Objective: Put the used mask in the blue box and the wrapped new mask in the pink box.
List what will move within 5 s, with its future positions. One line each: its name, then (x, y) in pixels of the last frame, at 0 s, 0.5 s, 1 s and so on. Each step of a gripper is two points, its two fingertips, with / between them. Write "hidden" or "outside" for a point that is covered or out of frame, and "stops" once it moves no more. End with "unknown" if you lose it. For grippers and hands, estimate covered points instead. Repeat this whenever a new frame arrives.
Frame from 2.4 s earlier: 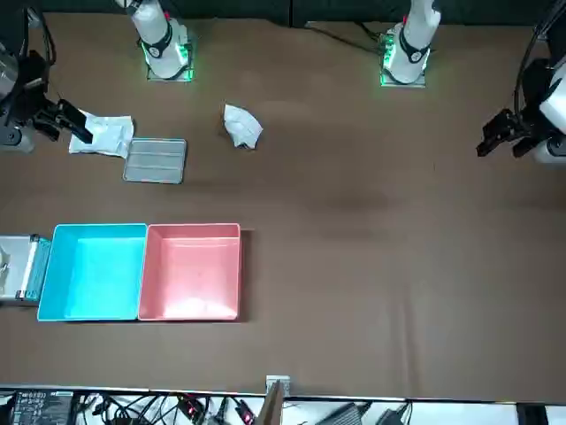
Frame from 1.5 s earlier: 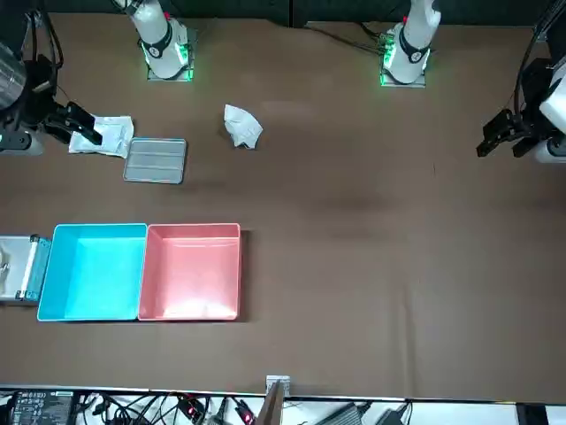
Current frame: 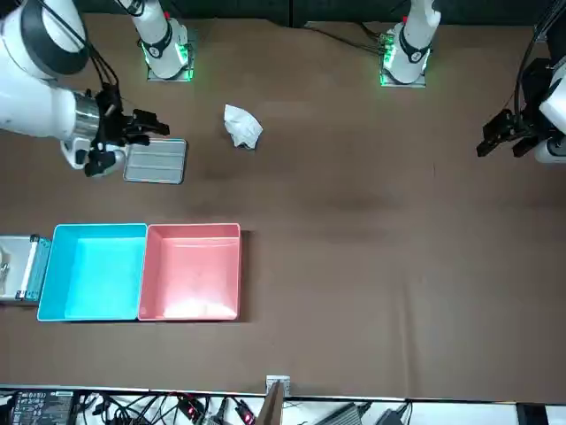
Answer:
crumpled used white mask: (241, 127) (241, 127) (241, 127) (241, 127) (241, 127) (241, 127) (241, 127) (241, 127) (242, 127) (243, 128) (237, 139)
left gripper: (169, 133)/(168, 127) (195, 125)/(194, 120) (213, 122)/(212, 117) (223, 122)/(222, 113) (228, 123)/(227, 111) (231, 124)/(231, 111) (234, 125)/(234, 111) (236, 124)/(235, 111) (236, 122)/(235, 113) (234, 121)/(233, 115) (226, 132)/(226, 126)

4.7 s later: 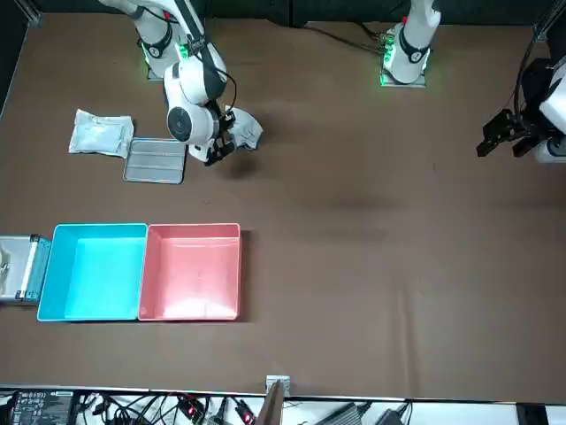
crumpled used white mask: (243, 128) (234, 144) (200, 158) (161, 187) (123, 216) (101, 237) (88, 254) (96, 259) (102, 264) stops
left gripper: (233, 121)/(233, 116) (223, 137)/(222, 131) (187, 151)/(186, 145) (150, 177)/(150, 171) (113, 203)/(114, 198) (93, 223)/(94, 218) (80, 241)/(81, 236) (87, 250)/(88, 244) (93, 255)/(95, 248) (101, 235)/(105, 225) (121, 195)/(122, 182)

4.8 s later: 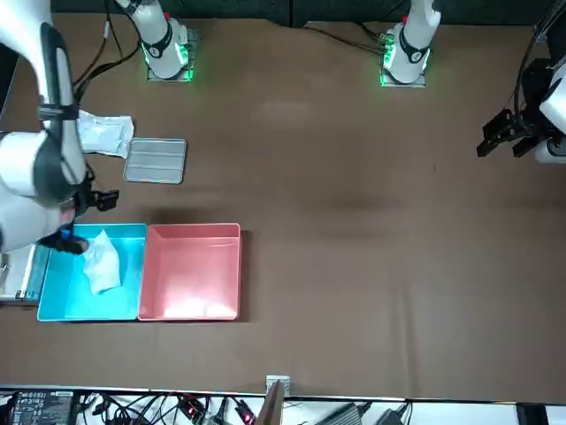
plastic-wrapped new mask: (101, 135) hidden hidden (101, 135) (101, 135) (101, 135) (101, 135) (101, 135) (102, 135) (112, 140) (121, 165)
left gripper: (116, 205)/(119, 192) (130, 173)/(129, 161) (141, 152)/(137, 140) (142, 146)/(139, 133) (135, 146)/(132, 133) (128, 147)/(125, 132) (123, 145)/(121, 133) (122, 143)/(121, 136) (121, 140)/(120, 134) (121, 129)/(120, 123) (120, 143)/(120, 137)

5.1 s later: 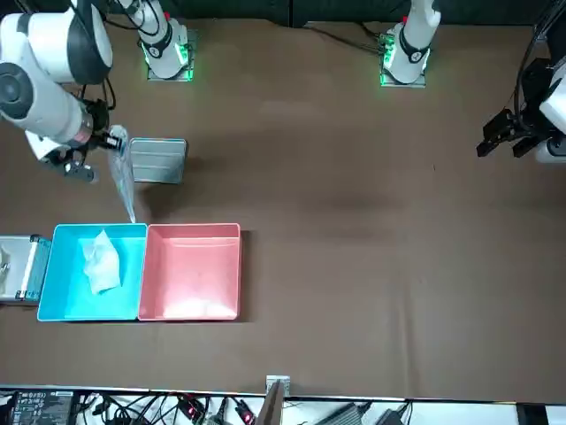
plastic-wrapped new mask: (122, 169) (129, 212) (142, 232) (156, 251) (169, 251) (182, 251) (193, 251) (189, 253) (189, 258) (192, 262) (192, 262)
left gripper: (120, 146)/(120, 140) (126, 185)/(126, 179) (144, 215)/(146, 209) (163, 245)/(166, 239) (179, 246)/(182, 240) (195, 247)/(198, 241) (207, 248)/(211, 242) (205, 253)/(210, 246) (203, 259)/(208, 251) (186, 258)/(191, 249) (154, 235)/(158, 224)

